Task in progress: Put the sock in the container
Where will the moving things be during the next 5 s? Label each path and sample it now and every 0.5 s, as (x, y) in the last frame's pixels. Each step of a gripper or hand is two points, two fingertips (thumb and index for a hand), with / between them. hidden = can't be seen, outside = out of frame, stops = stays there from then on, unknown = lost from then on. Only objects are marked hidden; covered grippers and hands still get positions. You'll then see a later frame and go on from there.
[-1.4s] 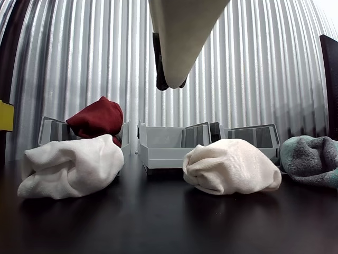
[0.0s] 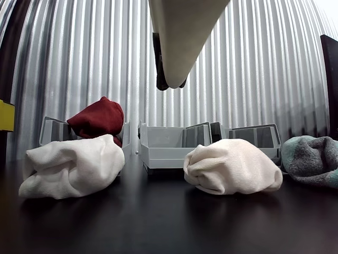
grey and teal sock: hidden hidden hidden hidden hidden hidden (290, 166) (212, 163) (164, 161) (163, 161) (173, 161)
white robot gripper: (174, 87)/(166, 89) (175, 79)/(166, 81) (175, 71)/(167, 73) (175, 63)/(167, 65) (177, 5)/(166, 7) outside outside outside (173, 68)/(168, 69) (172, 99)/(167, 100) (172, 127)/(161, 111)
human hand: outside outside outside outside outside outside outside outside (269, 120)/(271, 126) (268, 122)/(269, 129) (276, 126)/(278, 132)

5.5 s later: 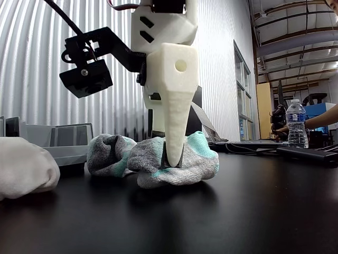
grey and teal sock: (173, 161) (178, 159) (180, 122) (177, 27) (177, 43) (175, 61) (175, 83) (174, 107) (172, 124) (169, 140) (168, 140)
white robot gripper: (173, 166)/(160, 144) (174, 161)/(165, 153) (175, 121)/(167, 117) (174, 28)/(167, 29) (173, 46)/(167, 45) (172, 66)/(167, 64) (171, 87)/(167, 84) (171, 111)/(166, 105) (171, 117)/(164, 102) (171, 124)/(162, 99) (171, 93)/(165, 86)
human hand: (276, 131)/(278, 137) (275, 128)/(277, 134) (273, 122)/(275, 128) outside outside outside outside outside outside outside outside

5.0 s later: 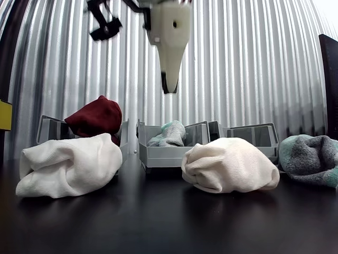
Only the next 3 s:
white robot gripper: (171, 93)/(165, 86) (172, 2)/(167, 0) outside outside outside outside (175, 91)/(166, 93)

